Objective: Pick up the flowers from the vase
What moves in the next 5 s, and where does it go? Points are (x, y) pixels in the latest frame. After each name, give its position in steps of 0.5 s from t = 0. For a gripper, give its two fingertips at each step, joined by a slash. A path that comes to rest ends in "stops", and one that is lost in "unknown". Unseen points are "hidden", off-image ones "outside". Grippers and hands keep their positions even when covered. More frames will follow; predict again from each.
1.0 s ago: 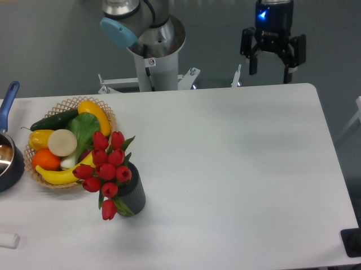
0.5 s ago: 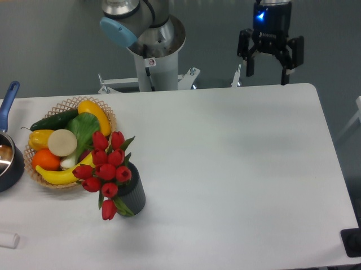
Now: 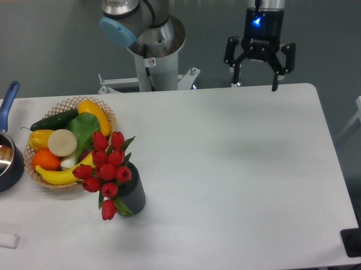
red tulip bouquet: (108, 174) (108, 174) (108, 174) (108, 174) (108, 174) (108, 174) (108, 174) (106, 175) (107, 175) (109, 173) (113, 167)
gripper: (273, 90)/(237, 83) (250, 102)/(214, 93) (213, 129)/(180, 115) (184, 155)/(152, 137) (157, 167)/(129, 146) (142, 178)/(117, 155) (134, 189)/(111, 164) (126, 188)/(109, 171) (122, 184)/(112, 174) (123, 183)/(113, 172) (124, 176)/(112, 165)

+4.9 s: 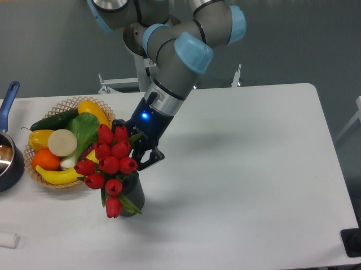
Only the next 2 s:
red tulip bouquet: (112, 168) (119, 162) (126, 156) (134, 143) (145, 133)
gripper: (124, 177)/(112, 167) (121, 170)/(108, 159) (132, 167)/(117, 156) (132, 157)/(116, 146) (143, 152)/(126, 140)

